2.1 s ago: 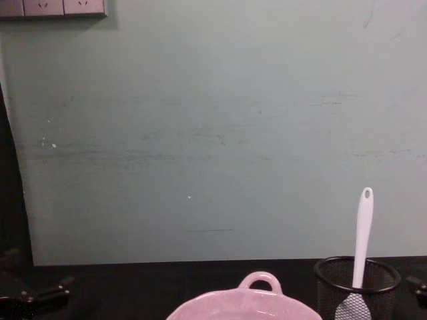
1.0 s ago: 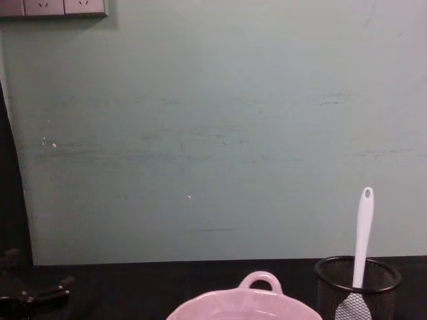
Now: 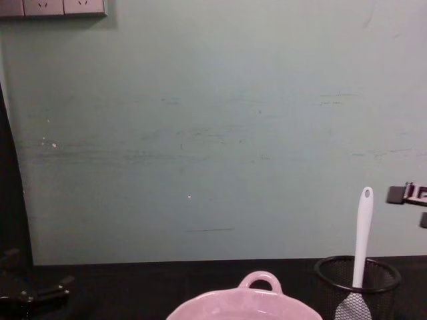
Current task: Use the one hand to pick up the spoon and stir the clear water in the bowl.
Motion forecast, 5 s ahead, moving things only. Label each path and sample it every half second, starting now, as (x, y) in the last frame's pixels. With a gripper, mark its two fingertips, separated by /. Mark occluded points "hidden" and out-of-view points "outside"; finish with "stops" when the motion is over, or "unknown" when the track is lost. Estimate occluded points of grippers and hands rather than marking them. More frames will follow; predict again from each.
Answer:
white silicone spatula: (359, 270) (359, 270) (359, 270) (359, 270) (357, 269) (359, 249) (345, 203) (292, 156) (262, 227) (229, 276) (222, 281)
robot's right gripper: (390, 197)/(423, 219) (351, 200)/(383, 220) (341, 200)/(371, 219) (345, 202)/(367, 216) (355, 207)/(363, 212) (359, 200)/(364, 202) (367, 109)/(371, 109) (300, 57)/(304, 58) (255, 167)/(259, 164) (225, 213)/(230, 210) (218, 194)/(224, 192)

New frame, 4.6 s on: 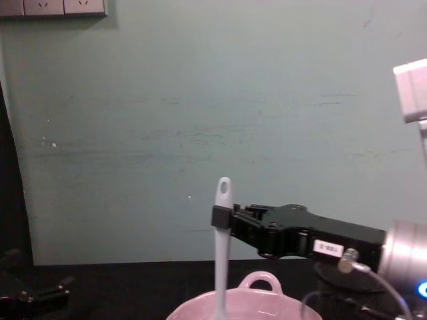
white silicone spatula: (222, 283) (222, 280) (223, 278) (221, 269) (251, 252) (254, 267) (240, 263) (257, 250) (258, 267) (228, 275) (251, 263)
robot's right gripper: (217, 214)/(222, 211) (228, 193)/(233, 190) (256, 199)/(261, 195) (209, 200)/(215, 198) (245, 180)/(251, 177) (257, 198)/(263, 196) (213, 191)/(219, 190) (254, 180)/(260, 178) (251, 205)/(256, 202) (201, 196)/(207, 195) (250, 195)/(256, 193)

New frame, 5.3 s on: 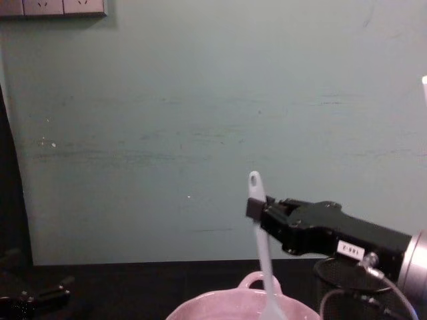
white silicone spatula: (267, 272) (210, 272) (225, 275) (240, 277) (227, 274) (255, 255) (263, 247) (256, 247) (249, 247) (247, 262) (230, 264)
robot's right gripper: (254, 204)/(259, 201) (200, 206)/(207, 204) (238, 183)/(244, 181) (258, 203)/(264, 200) (202, 202)/(208, 200) (230, 181)/(237, 179) (252, 192)/(258, 190) (195, 200)/(202, 199) (232, 183)/(239, 181) (252, 189)/(258, 187) (207, 198)/(214, 197)

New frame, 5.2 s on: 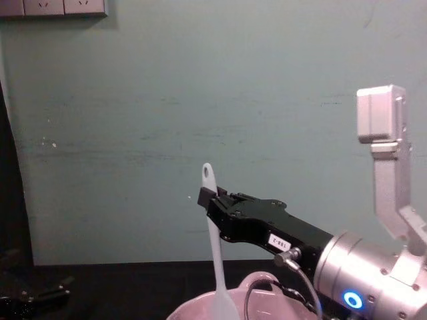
white silicone spatula: (218, 262) (262, 245) (233, 254) (204, 264) (250, 253) (239, 260) (216, 260) (240, 251) (238, 262) (211, 254) (237, 240)
robot's right gripper: (204, 194)/(211, 193) (248, 180)/(254, 178) (233, 192)/(239, 190) (192, 196)/(198, 194) (246, 181)/(252, 179) (234, 190)/(240, 188) (189, 198)/(195, 196) (230, 185)/(236, 183) (227, 193)/(233, 191) (197, 189)/(203, 187) (218, 175)/(225, 172)

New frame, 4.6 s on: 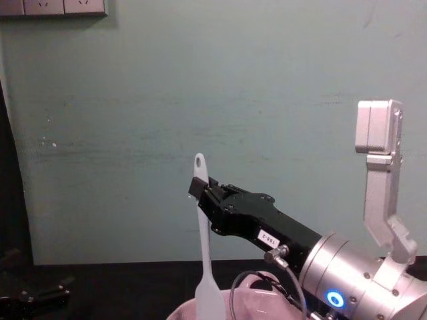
white silicone spatula: (206, 251) (244, 237) (255, 253) (248, 240) (294, 186) (346, 182) (362, 203) (360, 232) (361, 251) (359, 262) (359, 265)
robot's right gripper: (196, 185)/(202, 184) (229, 175)/(236, 173) (241, 186)/(248, 184) (239, 175)/(244, 176) (314, 95)/(319, 99) (379, 94)/(383, 99) (369, 140)/(373, 143) (365, 169)/(369, 172) (365, 190)/(370, 193) (362, 200)/(367, 203) (362, 203)/(366, 206)

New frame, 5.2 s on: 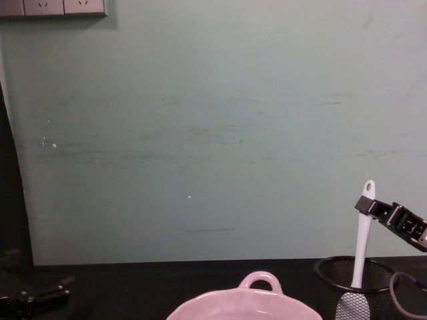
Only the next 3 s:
robot's right gripper: (362, 202)/(367, 206) (355, 197)/(370, 207) (348, 192)/(377, 212) (354, 196)/(396, 200) (393, 200)/outside outside outside

